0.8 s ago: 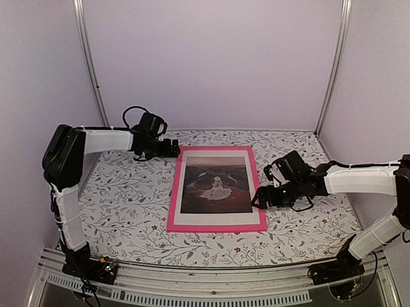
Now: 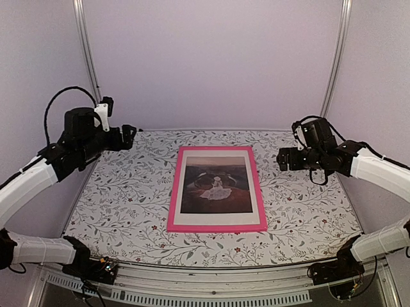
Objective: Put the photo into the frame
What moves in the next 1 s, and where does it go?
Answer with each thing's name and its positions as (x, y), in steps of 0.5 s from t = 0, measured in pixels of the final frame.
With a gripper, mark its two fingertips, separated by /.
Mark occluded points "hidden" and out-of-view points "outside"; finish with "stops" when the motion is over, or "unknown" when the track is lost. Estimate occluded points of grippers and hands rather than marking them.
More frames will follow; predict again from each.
robot's left gripper: (111, 130)/(135, 130) (107, 137)/(131, 139) (105, 136)/(129, 139)
robot's right gripper: (278, 159)/(302, 157) (293, 148)/(318, 147) (296, 147)/(321, 146)

